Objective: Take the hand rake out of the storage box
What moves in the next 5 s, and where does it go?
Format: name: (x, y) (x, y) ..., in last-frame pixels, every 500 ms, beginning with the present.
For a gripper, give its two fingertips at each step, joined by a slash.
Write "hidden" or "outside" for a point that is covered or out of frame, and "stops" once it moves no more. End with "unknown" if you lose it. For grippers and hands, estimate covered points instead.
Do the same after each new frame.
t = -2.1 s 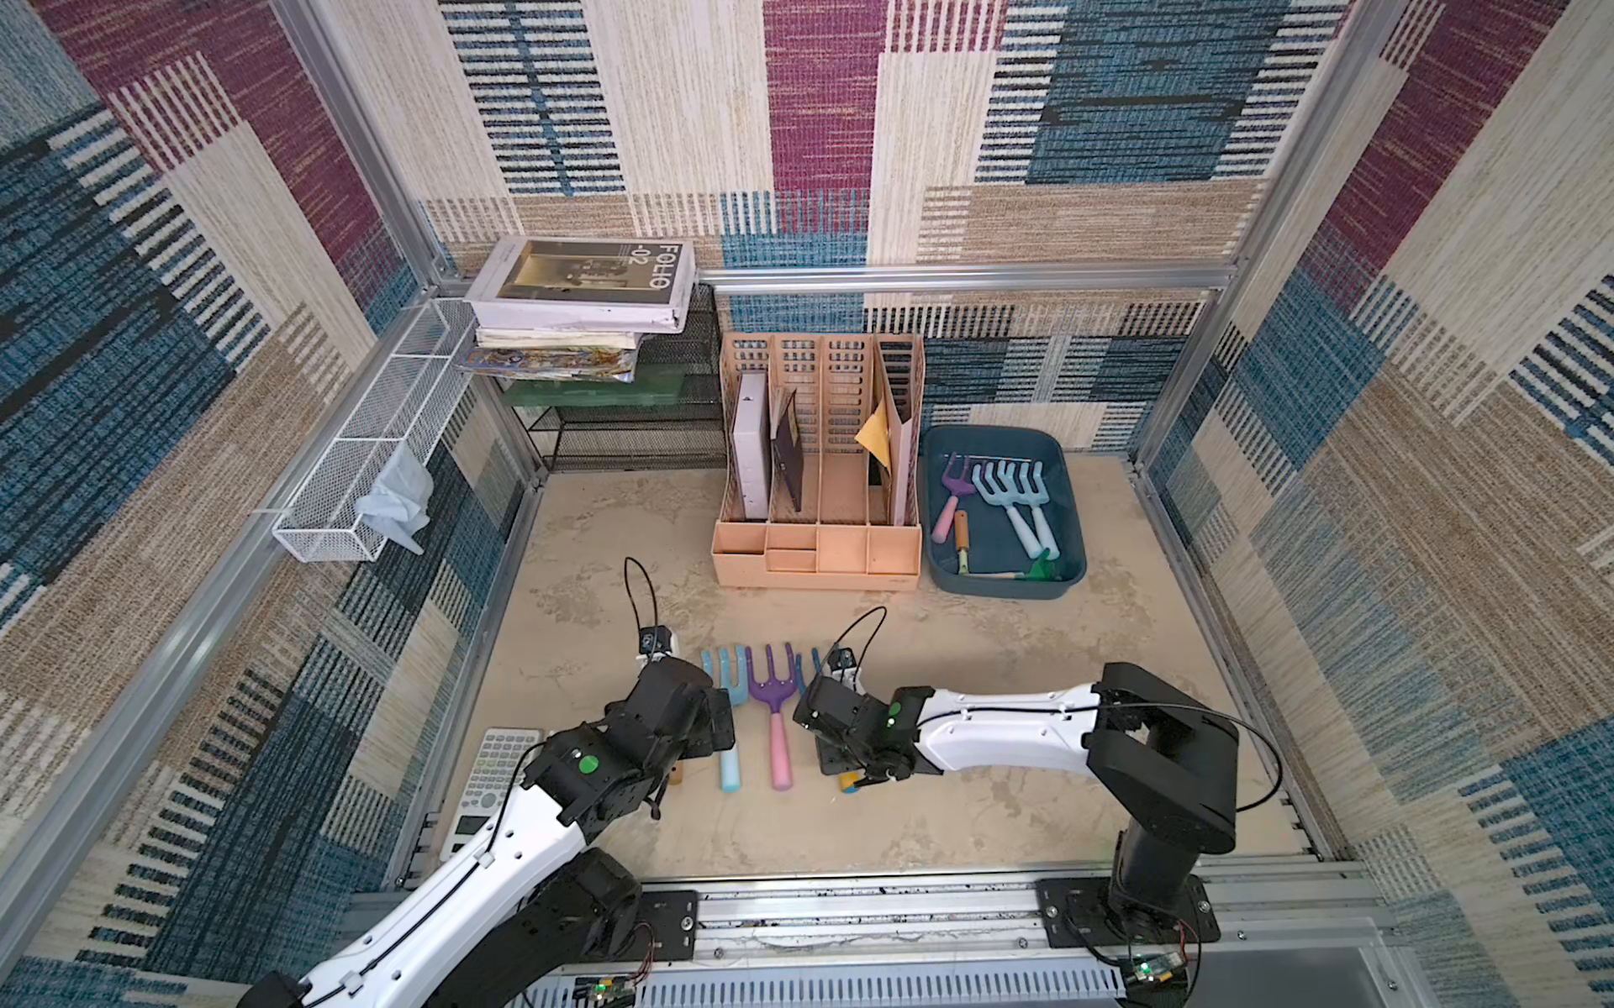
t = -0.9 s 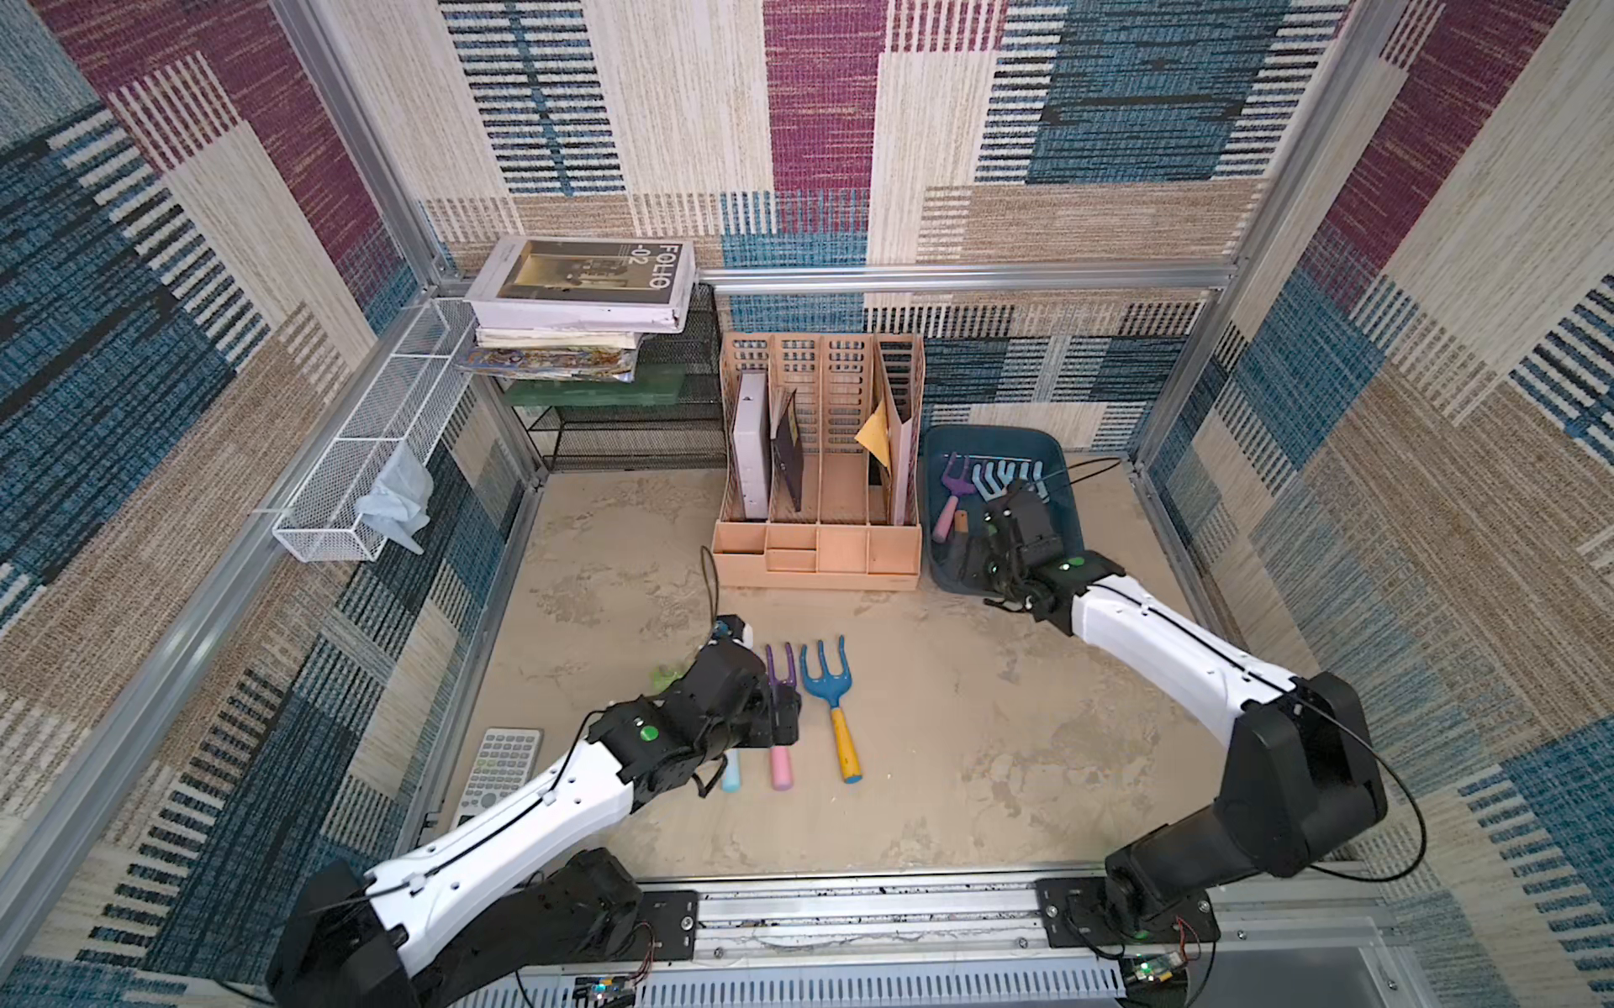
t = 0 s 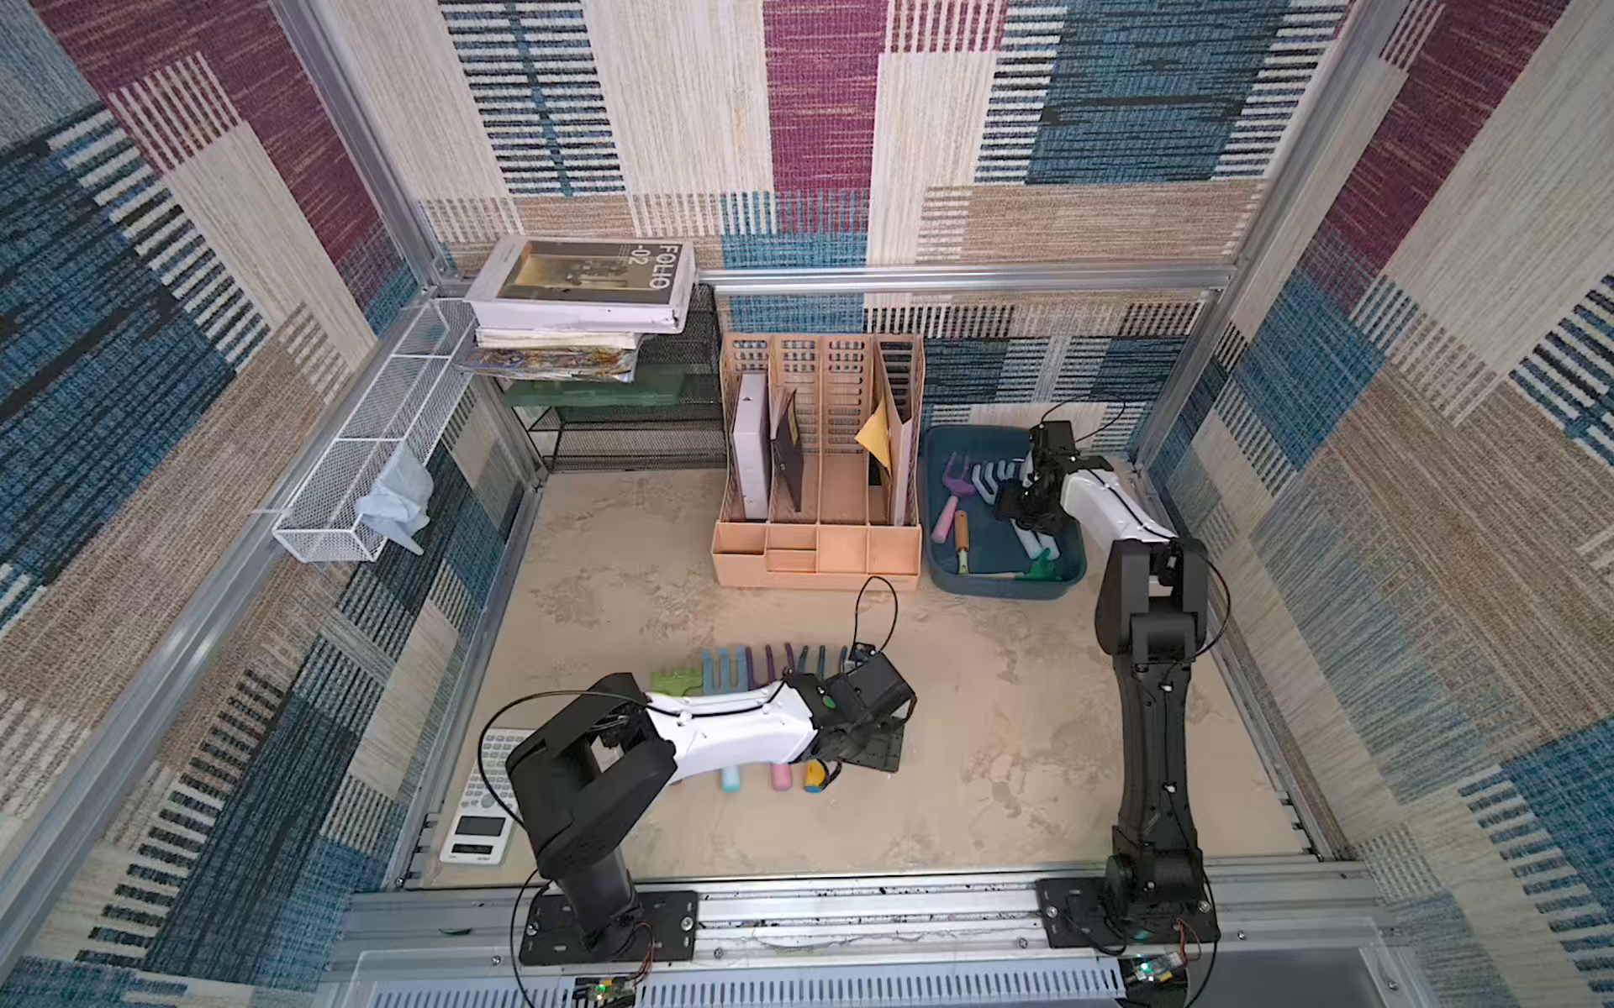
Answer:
light blue hand fork: (1009, 504) (1010, 498) (1004, 513) (937, 619) (914, 693) (910, 703) (905, 703) (894, 703) (877, 703) stops
left gripper: (890, 766)/(850, 759) (888, 752)/(854, 748) (854, 743)/(825, 743) (842, 749)/(817, 749) (860, 753)/(835, 753) (922, 757)/(892, 751) (936, 767)/(911, 759) (902, 774)/(879, 769) (895, 775)/(869, 773) (882, 767)/(857, 767) (852, 778)/(827, 775)
right gripper: (1001, 512)/(1021, 519) (1006, 509)/(1023, 514) (999, 536)/(1016, 540) (936, 663)/(955, 663) (907, 729)/(931, 729) (990, 689)/(1003, 656) (1014, 701)/(1021, 668) (1011, 703)/(1016, 670) stops

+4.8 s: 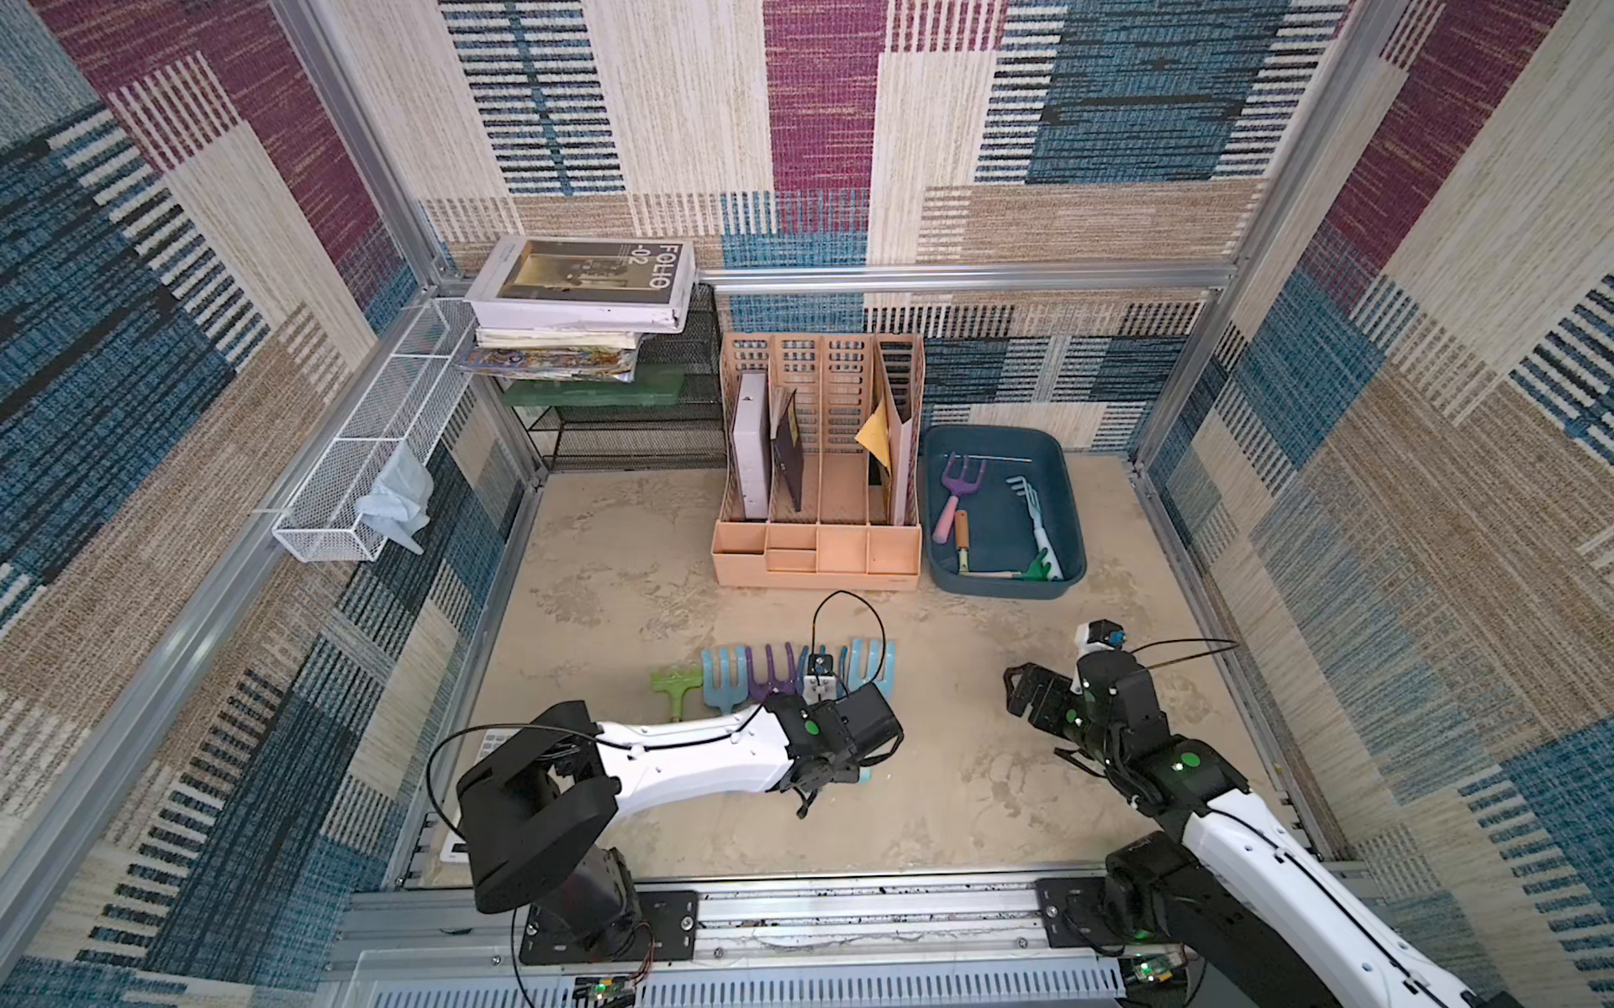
left gripper: (852, 779)/(827, 776) (853, 775)/(828, 773) (864, 766)/(839, 766) (886, 769)/(861, 766) (899, 772)/(873, 768) (831, 734)/(807, 734) (709, 688)/(690, 666) stops
right gripper: (1009, 706)/(1009, 673) (1009, 706)/(1009, 673) (1009, 706)/(1009, 673) (1006, 706)/(1006, 673) (1006, 707)/(1006, 673) (983, 701)/(978, 666) (940, 622)/(940, 587) (984, 521)/(999, 521) (956, 511)/(978, 518) stops

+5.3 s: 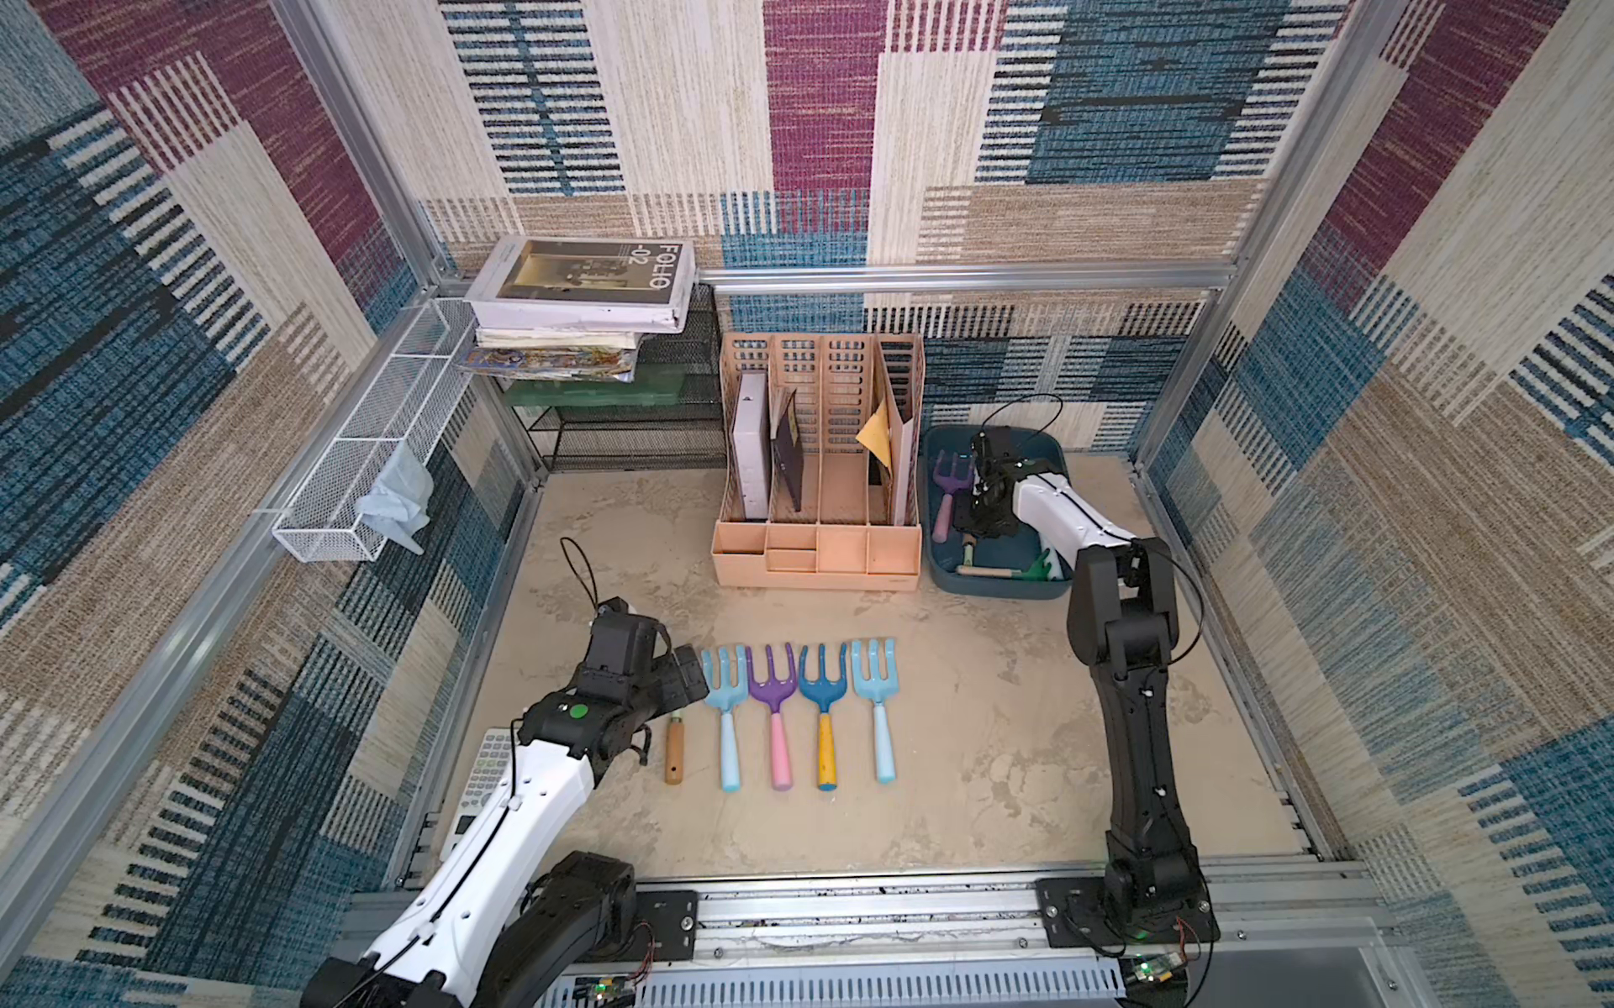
lime green rake with wooden handle: (971, 539) (985, 558) (958, 646) (947, 702) (972, 713) (973, 716) (973, 716) (971, 722) (968, 723) (962, 721) (945, 710)
left gripper: (704, 693)/(689, 658) (710, 693)/(697, 655) (712, 695)/(705, 656) (720, 702)/(722, 660) (754, 713)/(767, 668) (833, 734)/(855, 697) (927, 752)/(958, 736) (938, 741)/(971, 731) (939, 748)/(971, 736) (939, 754)/(969, 741) (931, 743)/(960, 739)
right gripper: (966, 527)/(981, 529) (976, 533)/(992, 535) (941, 627)/(960, 635) (919, 685)/(941, 700) (930, 698)/(954, 708) (973, 679)/(991, 672) (1074, 624)/(1069, 586) (1090, 624)/(1085, 587) stops

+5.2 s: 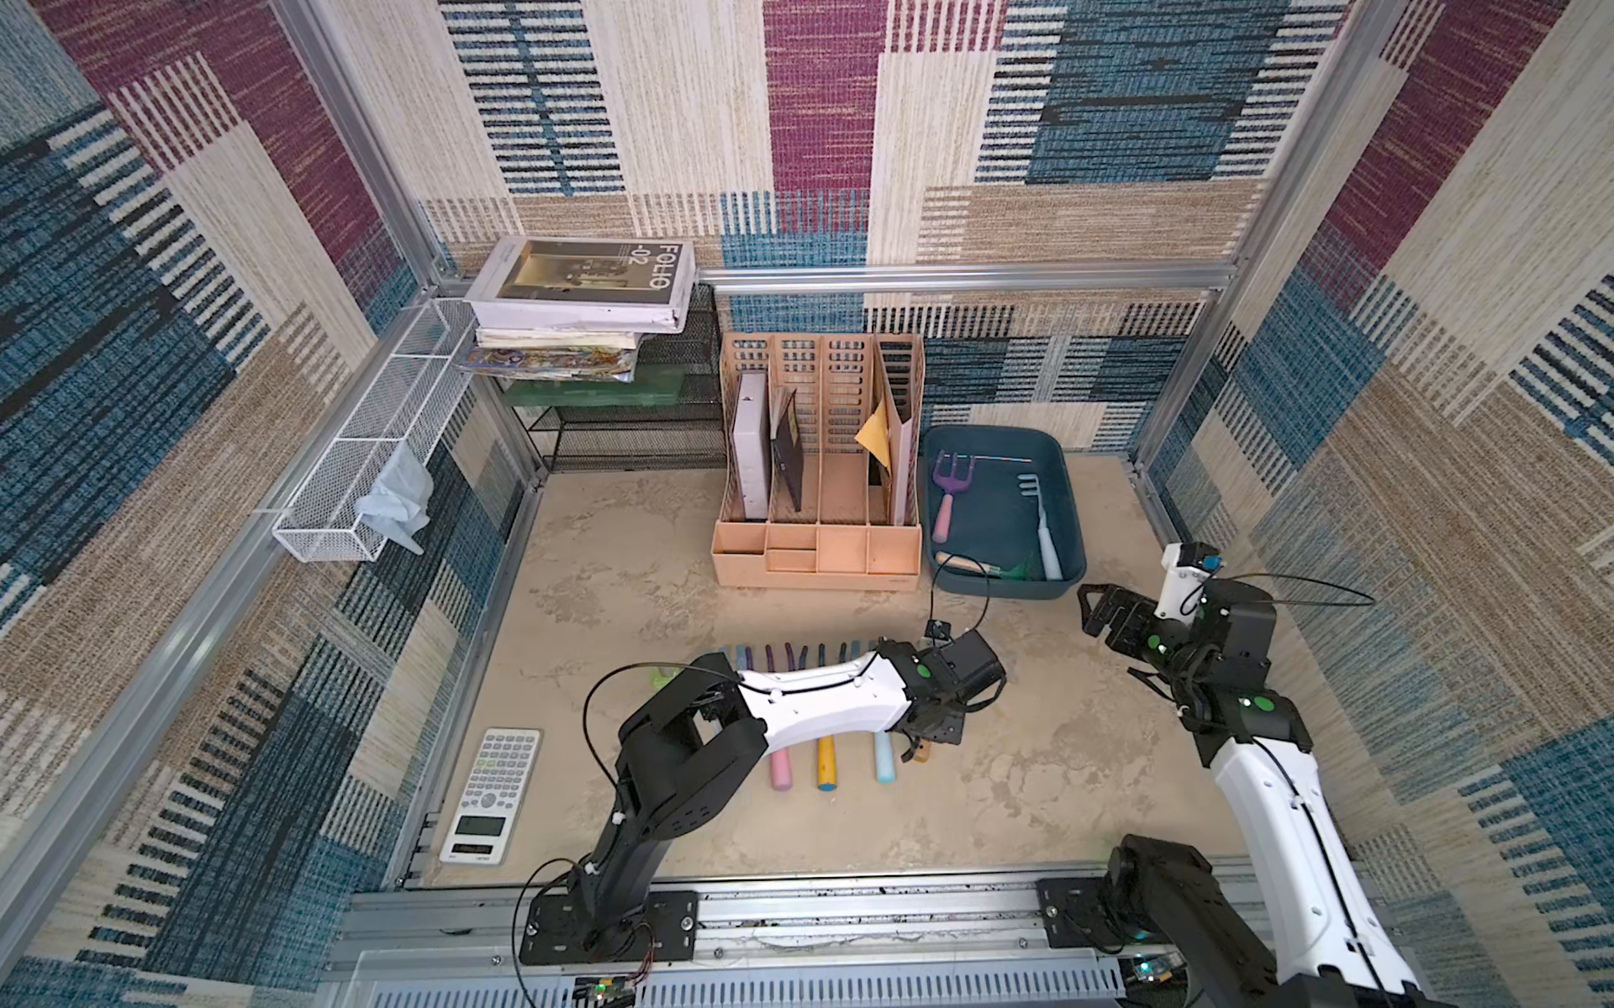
left gripper: (928, 738)/(956, 738) (923, 737)/(951, 737) (873, 715)/(898, 706) (752, 691)/(757, 646) (745, 694)/(748, 649) stops
right gripper: (1087, 630)/(1082, 592) (1072, 632)/(1064, 594) (1021, 660)/(1018, 631) (937, 750)/(962, 755) (918, 747)/(943, 750) (913, 743)/(937, 745) (915, 739)/(938, 742) (910, 716)/(937, 718) (926, 647)/(956, 650) (982, 545)/(1008, 549) (1011, 524)/(1039, 529)

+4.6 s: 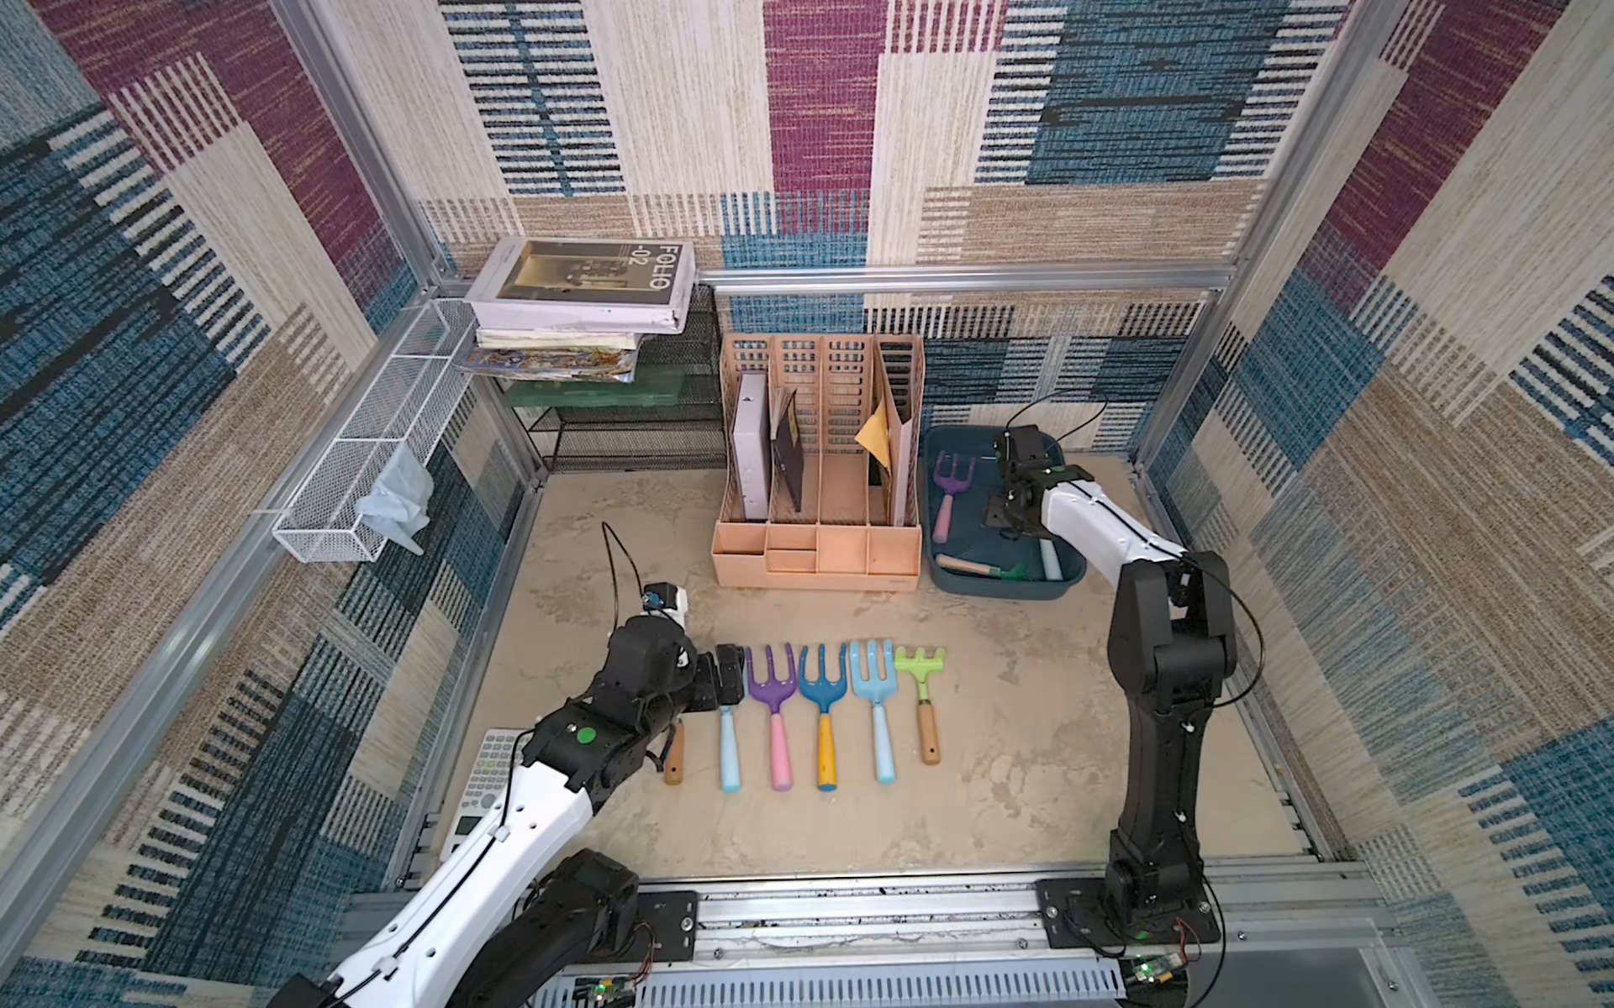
light blue hand fork: (1042, 524) (1038, 525) (1026, 525) (1026, 518) (1025, 524) (1019, 538) (1009, 609) (998, 679) (988, 703) stops
right gripper: (994, 524)/(1019, 529) (1011, 523)/(1038, 527) (1010, 512)/(1033, 515) (1016, 494)/(1037, 499) (1013, 508)/(1035, 513) (1007, 528)/(1027, 531) (999, 600)/(1016, 602) (990, 671)/(1006, 674) (975, 685)/(992, 693) (971, 682)/(991, 694) (967, 703)/(996, 707)

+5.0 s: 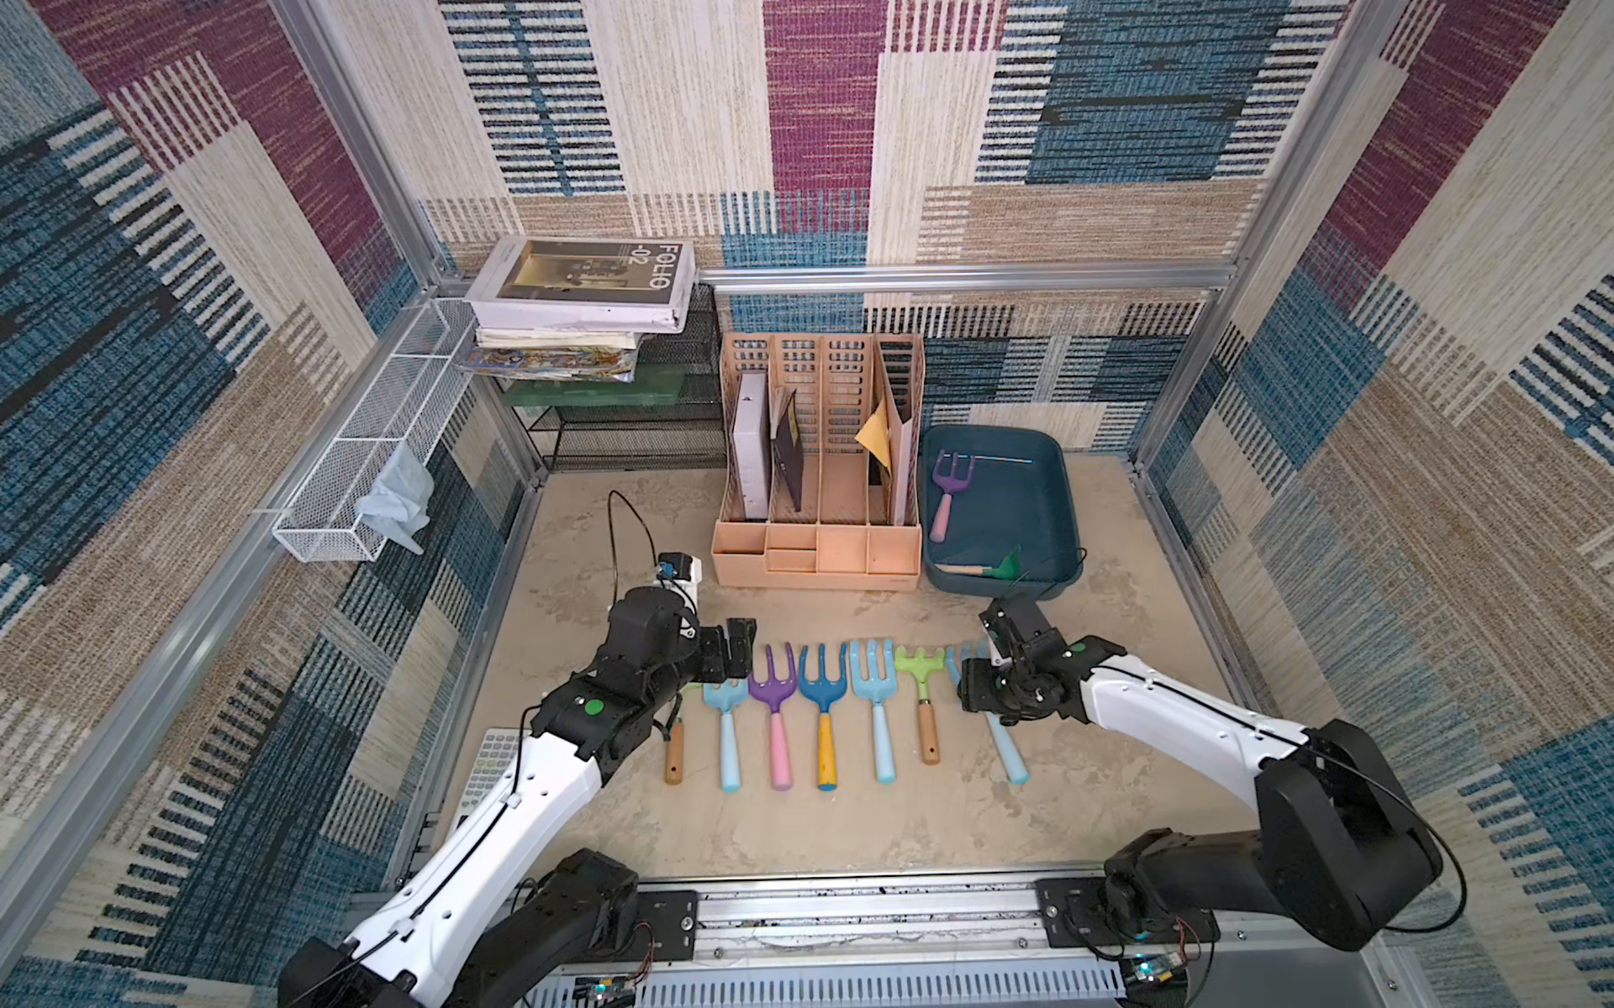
purple hand fork with pink handle: (948, 494) (948, 494) (948, 494) (948, 494) (948, 494) (948, 494) (963, 498) (977, 545) (1002, 632) (1013, 669) (1016, 678)
right gripper: (966, 706)/(996, 708) (980, 730)/(1005, 734) (966, 716)/(988, 721) (957, 687)/(984, 692) (954, 570)/(977, 575) (936, 530)/(961, 535) (953, 524)/(971, 527) (973, 594)/(991, 597) (1002, 683)/(1019, 686) (1013, 711)/(1032, 715) (1016, 708)/(1037, 713)

